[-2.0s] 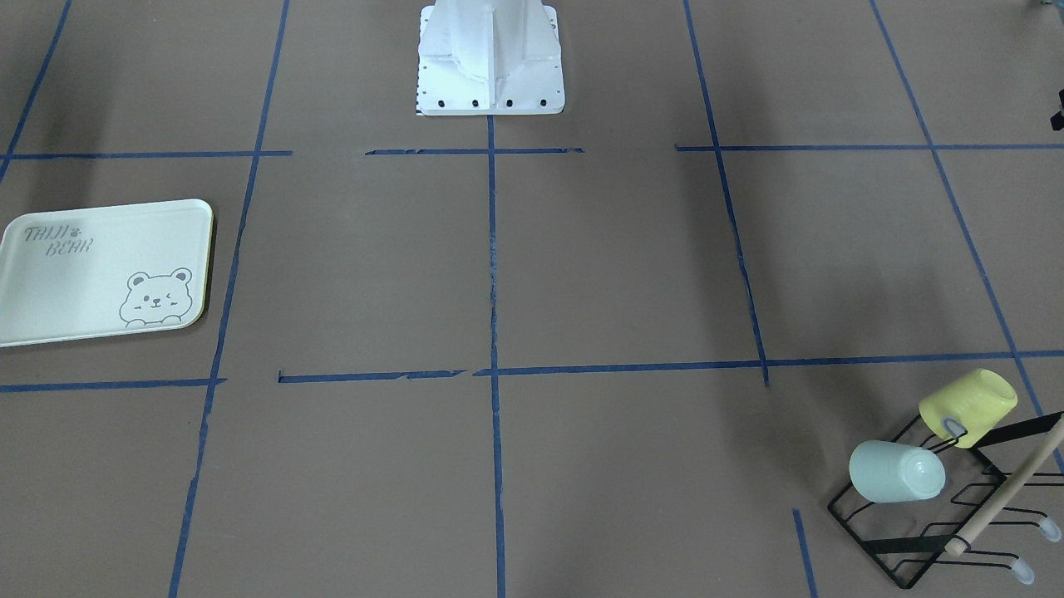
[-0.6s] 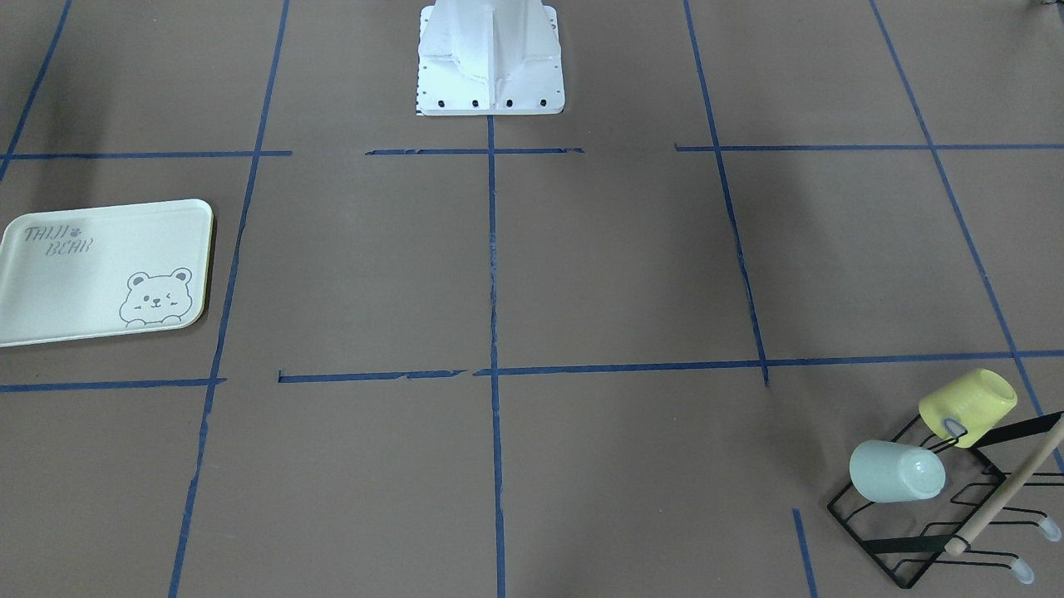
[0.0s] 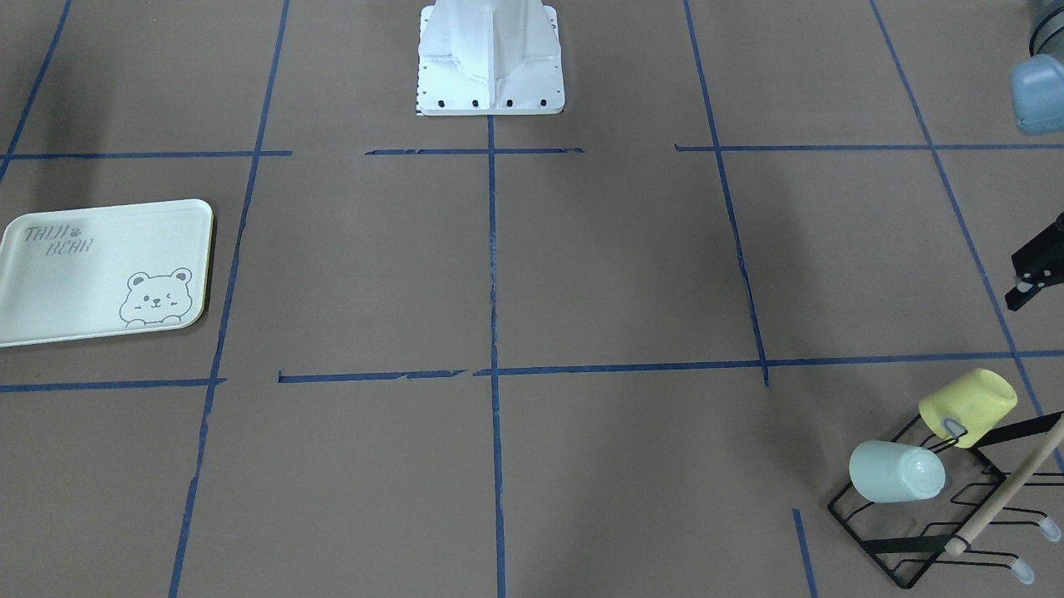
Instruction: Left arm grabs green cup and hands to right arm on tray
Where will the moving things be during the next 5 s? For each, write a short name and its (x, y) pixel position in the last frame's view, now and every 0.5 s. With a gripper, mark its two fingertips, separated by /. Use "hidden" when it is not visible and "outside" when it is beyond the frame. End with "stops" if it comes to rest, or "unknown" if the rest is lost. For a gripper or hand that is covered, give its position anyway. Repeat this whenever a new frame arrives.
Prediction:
pale green cup: (898, 472) (898, 472) (898, 472) (898, 472) (897, 473) (897, 474) (899, 474) (892, 443) (885, 413) (851, 373) (745, 308)
robot's left gripper: outside/(1014, 303) (1042, 413)/(959, 387) (971, 455)/(895, 427) (948, 478)/(874, 453) (938, 480)/(865, 455) (929, 478)/(865, 456) (933, 481)/(880, 463) (968, 467)/(911, 447) (971, 404)/(910, 387) (877, 379)/(826, 373) (741, 319)/(704, 316)
robot's right gripper: outside outside outside outside outside outside outside outside outside outside (69, 190)/(17, 212)

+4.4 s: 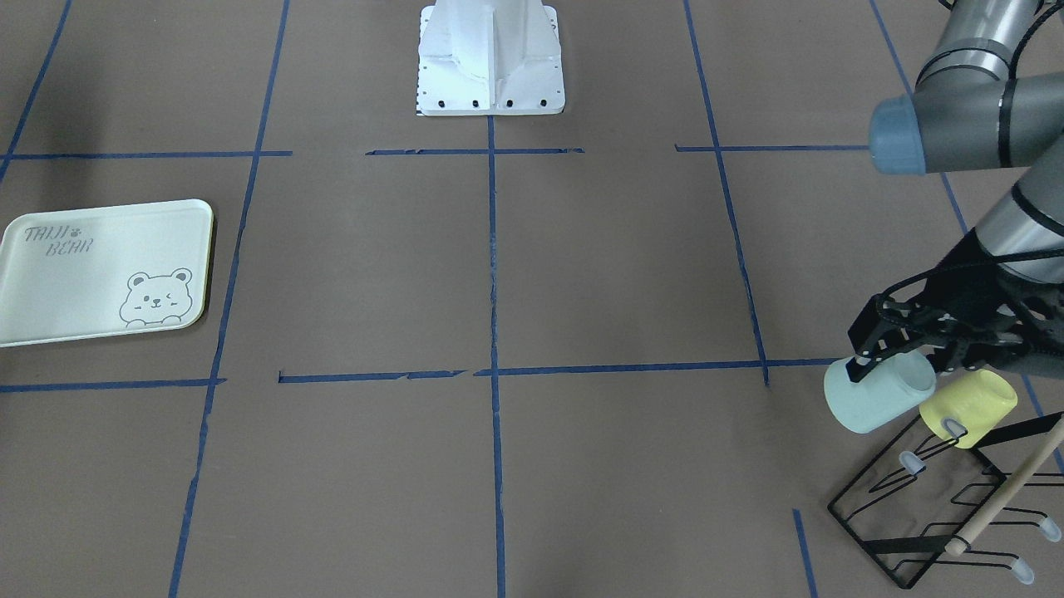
pale green cup: (880, 390) (774, 326) (668, 262) (572, 194) (521, 113) (512, 89) (503, 65) (499, 53) stops
robot's left gripper: (913, 383)/(857, 375) (776, 343)/(737, 341) (664, 252)/(632, 245) (571, 183)/(545, 163) (532, 120)/(516, 87) (519, 85)/(511, 46) (509, 73)/(502, 36) stops
robot's right gripper: outside (31, 188)/outside (187, 189)/(147, 215) (317, 127)/(297, 165) (393, 30)/(392, 90) outside/(435, 62) (443, 4)/(446, 69) outside/(462, 58) outside/(478, 54) (486, 4)/(485, 62) (498, 33)/(497, 46)

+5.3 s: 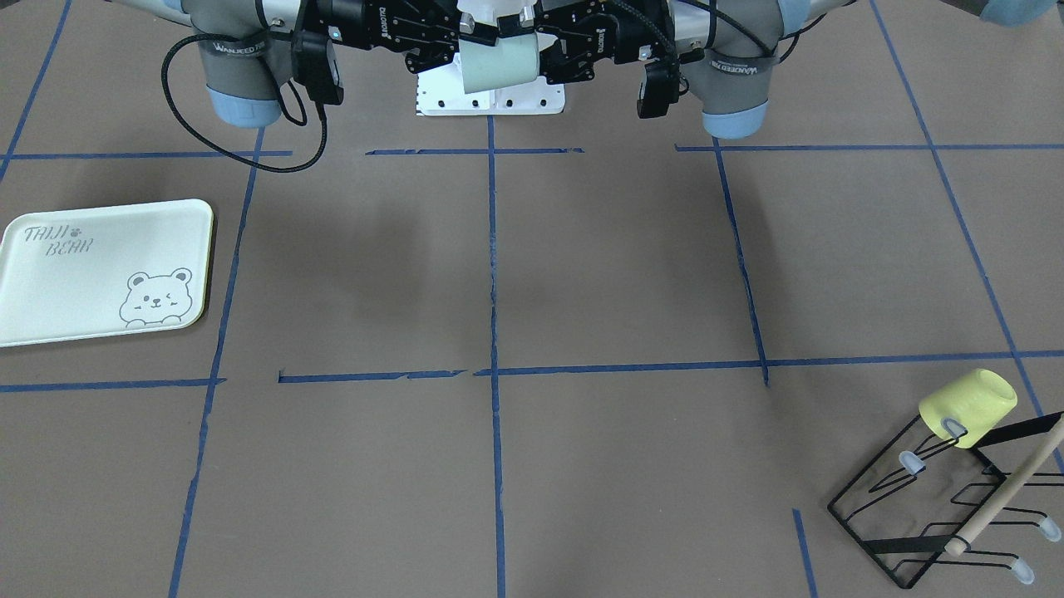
pale green cup: (500, 58) (500, 61) (500, 65) (500, 68) (471, 121) (414, 175) (264, 208) (114, 240) (57, 255) (43, 261) (83, 264)
robot's left gripper: (506, 68)/(499, 32) (516, 77)/(508, 31) (539, 118)/(535, 76) (584, 241)/(571, 225) (653, 292)/(612, 295) (751, 244)/(689, 252) (891, 202)/(816, 203) (1061, 165)/(981, 156) outside/(1030, 130) stops
robot's right gripper: (498, 33)/(498, 42) (501, 27)/(501, 29) (500, 28)/(500, 31) (503, 54)/(503, 57) (498, 129)/(496, 130) (434, 173)/(432, 174) (307, 216)/(304, 216) (146, 237)/(143, 237) (99, 254)/(96, 254) (97, 254)/(94, 254) (130, 260)/(125, 261)

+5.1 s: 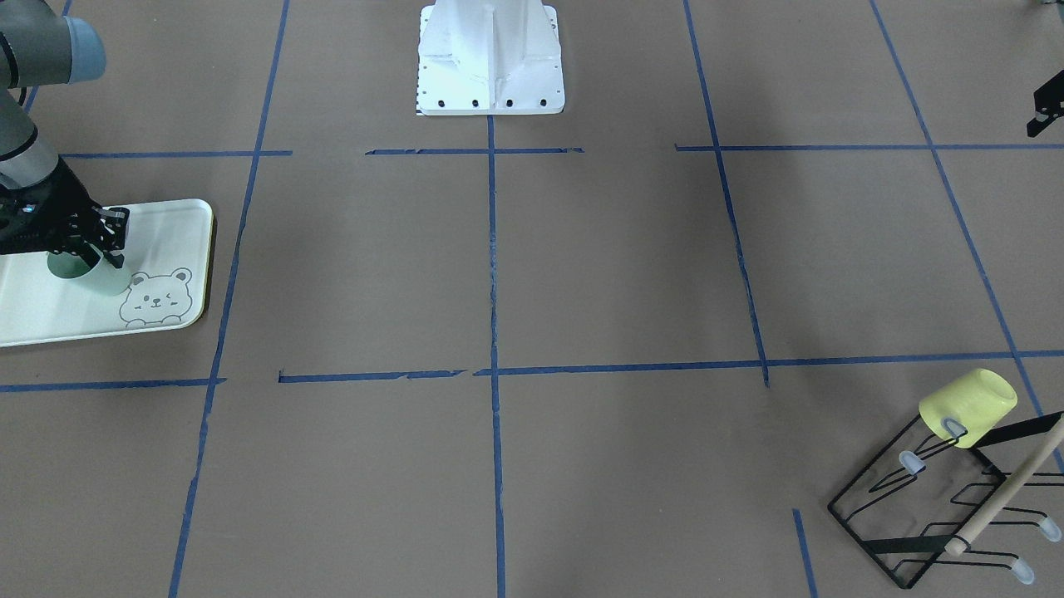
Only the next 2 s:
robot's left gripper: outside/(1032, 134) outside/(1032, 134) outside/(1033, 136) outside/(1055, 135) outside/(1056, 126)
robot's right gripper: (131, 260)/(124, 261) (147, 251)/(91, 257) (30, 225)/outside outside outside

